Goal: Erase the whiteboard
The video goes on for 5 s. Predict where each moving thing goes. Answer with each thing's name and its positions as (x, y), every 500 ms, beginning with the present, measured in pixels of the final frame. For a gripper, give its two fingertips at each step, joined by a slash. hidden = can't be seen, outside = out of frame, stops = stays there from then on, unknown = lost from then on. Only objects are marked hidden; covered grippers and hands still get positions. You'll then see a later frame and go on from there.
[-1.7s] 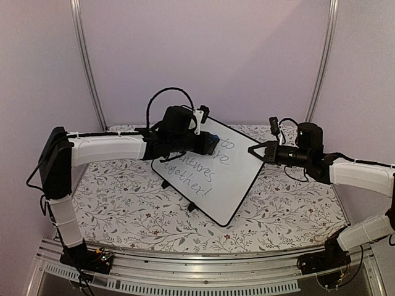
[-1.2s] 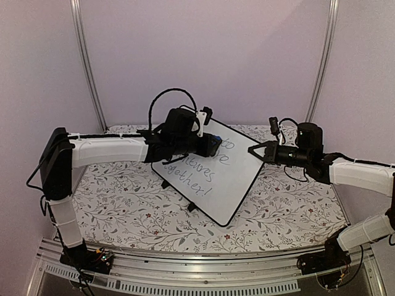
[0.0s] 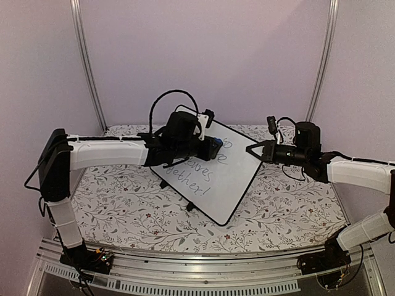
robot's left gripper: (214, 145)/(219, 146) (214, 148)/(219, 149) (217, 142)/(221, 143) (218, 139)/(223, 140) (213, 152)/(217, 153) (219, 143)/(223, 144) (219, 142)/(224, 144) (215, 150)/(220, 152) (221, 142)/(226, 144) (209, 157)/(213, 159) (219, 146)/(224, 147)

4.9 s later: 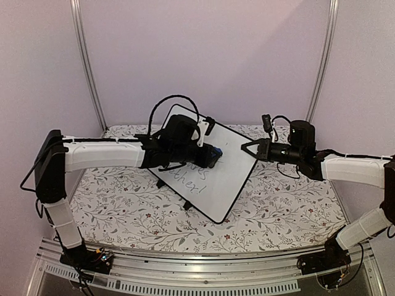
blue eraser: (215, 157) (217, 154) (212, 157) (184, 147) (162, 139) (154, 135) (152, 132) (154, 146) (152, 150) (153, 146) (153, 139)
robot's left gripper: (213, 153)/(217, 155) (223, 137)/(228, 139) (209, 152)/(213, 154) (177, 134)/(181, 135) (154, 137)/(158, 138) (150, 127)/(155, 127) (149, 138)/(154, 139) (152, 143)/(156, 145) (151, 147)/(155, 149) (149, 150)/(153, 151) (152, 134)/(156, 134)

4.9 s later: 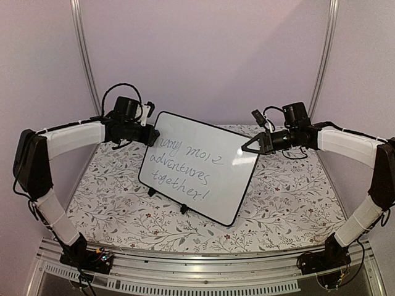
blue eraser: (154, 137) (151, 149) (153, 143) (156, 145) (158, 145) (157, 149) (158, 152) (160, 149) (160, 152) (162, 149) (162, 153)
robot's left gripper: (152, 134)/(156, 135) (149, 148)/(153, 149) (152, 142)/(156, 142) (157, 141)/(161, 142) (155, 148)/(159, 148) (158, 141)/(162, 142) (155, 155)/(160, 155) (160, 143)/(164, 143) (158, 151)/(162, 152) (164, 138)/(168, 138) (161, 151)/(165, 152)

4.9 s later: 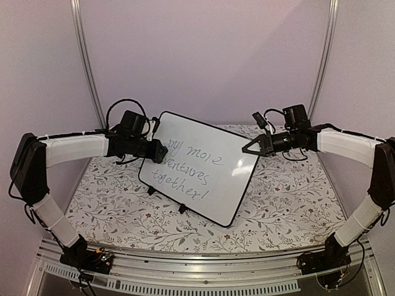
blue eraser: (161, 154) (165, 143) (164, 146) (160, 142) (154, 136) (157, 138) (160, 141) (163, 143) (163, 144) stops
robot's left gripper: (161, 151)/(165, 152) (165, 138)/(169, 139) (163, 144)/(167, 145) (159, 144)/(163, 145) (153, 133)/(157, 133) (157, 132)/(161, 133) (158, 140)/(162, 141) (163, 139)/(166, 140) (161, 150)/(165, 151) (164, 133)/(168, 134) (163, 146)/(167, 146)
robot's right gripper: (243, 151)/(243, 151) (243, 151)/(243, 151) (242, 150)/(242, 151) (241, 149)/(242, 149) (239, 147)/(239, 147) stops

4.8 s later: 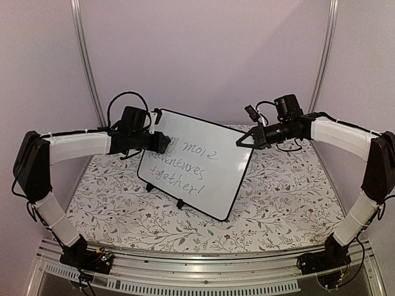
blue eraser: (164, 144) (165, 149) (165, 151) (163, 156) (169, 141) (167, 144) (164, 147) (167, 149) (173, 144) (175, 136) (171, 145)
robot's left gripper: (163, 141)/(167, 142) (165, 140)/(169, 140) (165, 142)/(170, 143) (162, 153)/(166, 154) (168, 137)/(172, 138) (166, 156)/(170, 156) (162, 142)/(166, 142) (165, 152)/(169, 152) (173, 137)/(177, 138) (173, 129)/(177, 130) (168, 145)/(172, 146)

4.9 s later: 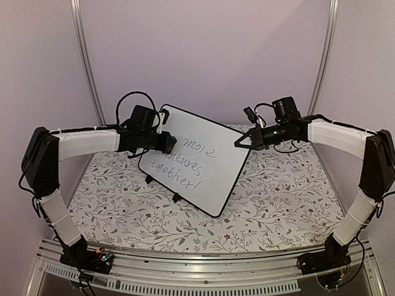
blue eraser: (170, 145) (176, 146) (181, 147) (180, 150) (178, 154) (176, 157) (180, 154) (185, 150) (188, 148) (187, 150) (186, 153)
robot's left gripper: (169, 142)/(173, 142) (167, 144)/(172, 145) (181, 141)/(185, 142) (179, 146)/(184, 147) (181, 139)/(185, 140) (174, 155)/(178, 156) (182, 143)/(186, 144) (181, 154)/(185, 155) (188, 141)/(192, 142) (184, 150)/(188, 151) (186, 148)/(190, 149)

